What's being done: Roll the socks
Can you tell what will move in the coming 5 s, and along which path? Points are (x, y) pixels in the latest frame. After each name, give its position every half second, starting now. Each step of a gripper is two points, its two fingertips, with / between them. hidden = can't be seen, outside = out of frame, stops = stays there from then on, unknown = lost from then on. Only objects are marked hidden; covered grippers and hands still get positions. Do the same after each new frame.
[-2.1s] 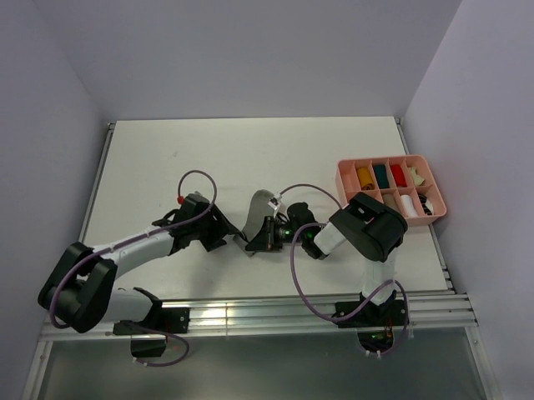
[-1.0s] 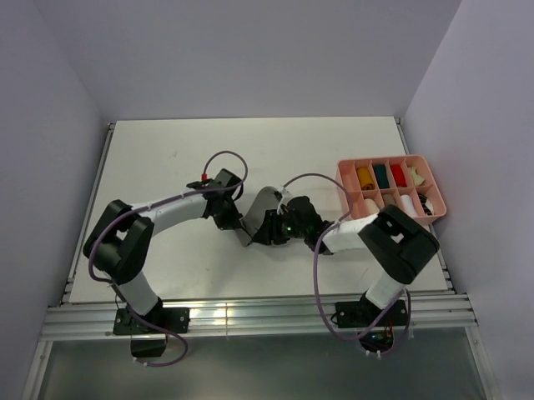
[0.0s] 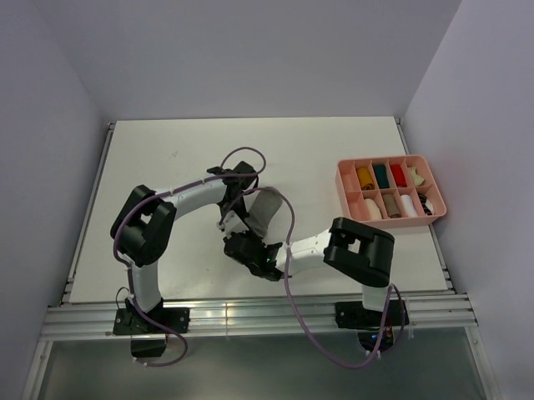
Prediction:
grey sock: (261, 215) (257, 217) (239, 222) (234, 224) (233, 225) stops
robot's left gripper: (238, 228)/(238, 228) (227, 233)/(239, 229) (211, 236)/(226, 225) (216, 249)/(228, 237) (217, 247)/(227, 236) (214, 239)/(224, 230) (220, 220)/(221, 220) (228, 213)/(228, 213) (227, 212)/(230, 211) (201, 217)/(218, 206) (203, 254)/(213, 240)
robot's right gripper: (240, 241)/(247, 235) (242, 241)/(242, 241) (235, 246)/(236, 246) (235, 250)/(236, 250) (235, 250)/(236, 250) (234, 252)/(235, 251) (234, 253)/(235, 252) (233, 251)/(233, 250) stops

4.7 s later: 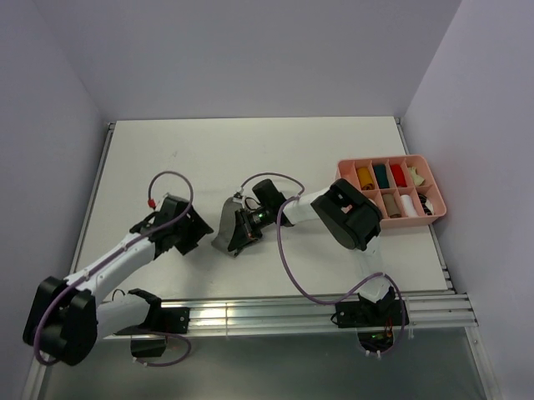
grey sock: (229, 227) (229, 227) (234, 223) (239, 220) (241, 220) (243, 219) (244, 219) (237, 220) (230, 222) (226, 223) (224, 225)
robot's left gripper: (197, 243)/(211, 230) (208, 250)/(217, 237) (219, 241)/(221, 238) (221, 231)/(224, 228) (222, 229)/(226, 228) (222, 229)/(226, 228) (217, 231)/(228, 226) (201, 218)/(218, 207) (204, 243)/(218, 229) (207, 239)/(219, 227) (208, 234)/(218, 227)
robot's right gripper: (230, 250)/(231, 250) (229, 249)/(230, 250) (229, 249)/(229, 249) (236, 239)/(244, 236) (225, 246)/(236, 236) (224, 248)/(234, 237) (232, 242)/(232, 242) (234, 244)/(234, 244) (234, 244)/(234, 244) (231, 246)/(231, 246) (230, 246)/(230, 246)

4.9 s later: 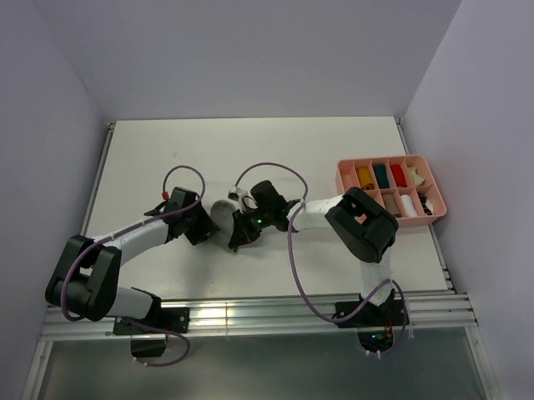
grey sock: (224, 224) (222, 230) (221, 238) (221, 239) (221, 240) (220, 240) (218, 240) (217, 238) (217, 238) (217, 238) (222, 232)
robot's left gripper: (208, 237)/(218, 228) (212, 224)/(222, 219) (218, 221)/(226, 218) (221, 221)/(222, 220) (223, 218)/(223, 218) (222, 218)/(222, 218) (209, 214)/(216, 209) (185, 215)/(201, 201) (191, 258)/(201, 244) (198, 252)/(206, 240) (207, 244)/(208, 244)
robot's right gripper: (230, 246)/(230, 246) (229, 247)/(229, 247) (227, 251)/(227, 251) (226, 251)/(226, 251) (225, 253)/(225, 253) (225, 258)/(225, 258) (224, 258)/(224, 258) stops

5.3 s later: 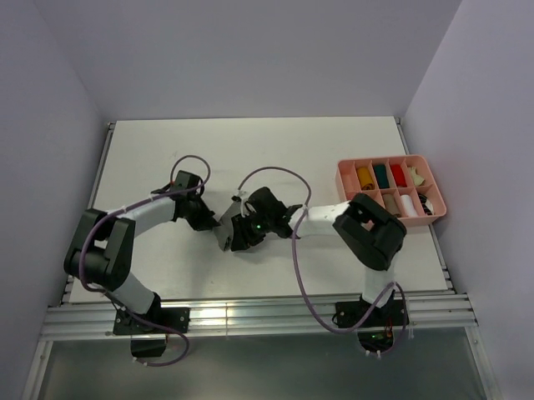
robot's left gripper: (216, 226)/(216, 226) (216, 224)/(217, 224) (217, 224)/(217, 224) (217, 224)/(217, 224) (217, 224)/(218, 224) (203, 224)/(219, 214) (202, 227)/(214, 216) (210, 229)/(218, 221) (214, 225)/(217, 222) (218, 222)/(220, 220) (218, 221)/(219, 220)
robot's right gripper: (231, 249)/(238, 245) (226, 241)/(240, 228) (213, 250)/(225, 232) (216, 248)/(226, 232) (222, 238)/(222, 238) (226, 236)/(227, 235) (229, 237)/(230, 237) (229, 240)/(230, 239) (230, 236)/(236, 232) (222, 237)/(233, 224) (226, 242)/(236, 227)

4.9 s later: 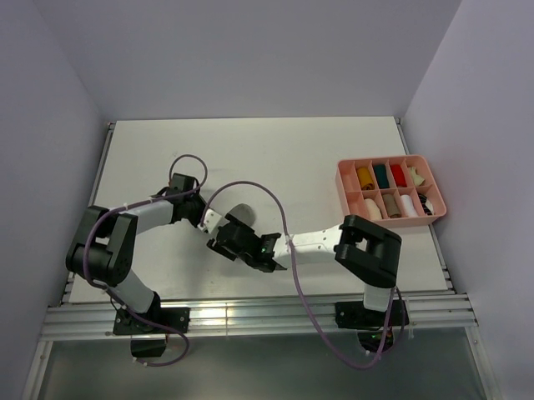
grey sock: (235, 223) (234, 221) (230, 227) (227, 232) (225, 237) (223, 241) (222, 243) (220, 241) (216, 242) stops
robot's left gripper: (218, 221)/(220, 220) (218, 222)/(219, 221) (217, 223)/(217, 222) (214, 227)/(215, 227) (208, 237)/(215, 230) (209, 229)/(217, 224) (225, 232)/(227, 231) (231, 224)/(231, 224) (219, 219)/(219, 219) (211, 223)/(211, 223) (214, 219)/(214, 219)
robot's right gripper: (225, 242)/(235, 227) (220, 218)/(233, 208) (223, 231)/(234, 228) (224, 237)/(235, 236) (227, 244)/(227, 244) (227, 249)/(228, 248) (226, 249)/(227, 248) (219, 250)/(220, 249) (217, 254)/(218, 253) (213, 262)/(214, 261) (219, 257)/(219, 256)

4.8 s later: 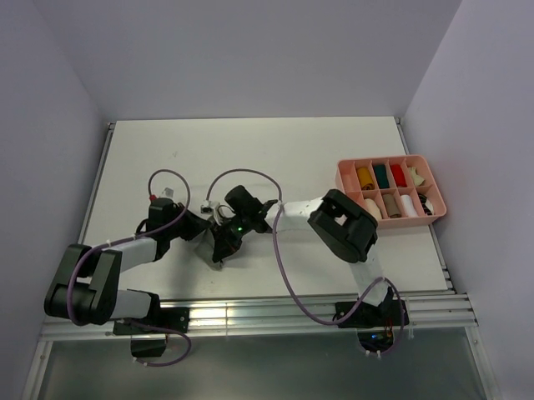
grey sock: (212, 245) (218, 243) (223, 242) (222, 242) (221, 242) (221, 242) (221, 242) (221, 242) (223, 239) stops
robot's left gripper: (210, 222)/(210, 222) (234, 207)/(234, 207) (239, 217)/(239, 217) (223, 201)/(232, 196) (191, 214)/(202, 204) (204, 242)/(216, 231) (202, 247)/(213, 237) (202, 251)/(213, 240) (209, 246)/(209, 246) stops
robot's right gripper: (214, 260)/(215, 259) (225, 247)/(225, 246) (220, 260)/(221, 258) (220, 260)/(220, 258) (220, 259)/(220, 258) (220, 259)/(221, 257) (220, 259)/(221, 257) (220, 259)/(221, 257) (219, 259)/(221, 255) (234, 222)/(245, 217) (235, 221)/(242, 219)

